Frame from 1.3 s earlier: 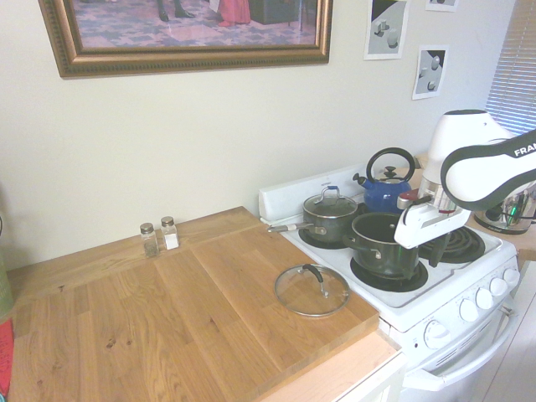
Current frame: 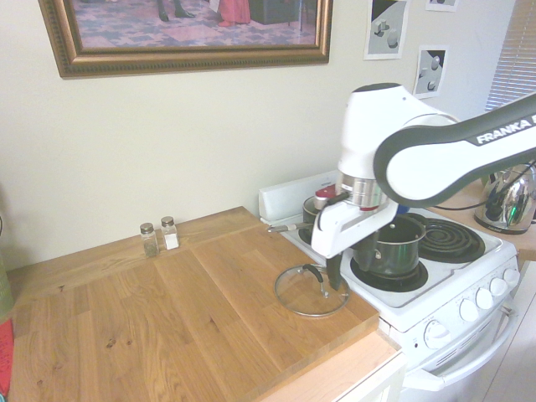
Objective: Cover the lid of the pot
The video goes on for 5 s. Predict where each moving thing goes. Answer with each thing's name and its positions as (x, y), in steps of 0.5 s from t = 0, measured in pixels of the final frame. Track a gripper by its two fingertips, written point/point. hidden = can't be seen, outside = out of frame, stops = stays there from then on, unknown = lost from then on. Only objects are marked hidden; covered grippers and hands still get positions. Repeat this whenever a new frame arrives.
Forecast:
glass lid with black handle: (312, 290) (312, 290) (312, 290) (312, 290) (312, 290) (315, 266) (320, 232) (341, 223) (369, 222) (387, 223) (387, 226)
robot gripper: (337, 291)/(365, 272) (307, 283)/(335, 267) (297, 284)/(324, 268) (301, 284)/(317, 274) (305, 281)/(313, 276) (311, 256)/(318, 252) (318, 223)/(325, 219) (340, 213)/(346, 210) (366, 212)/(373, 210) (384, 213)/(391, 212) (384, 216)/(391, 214)

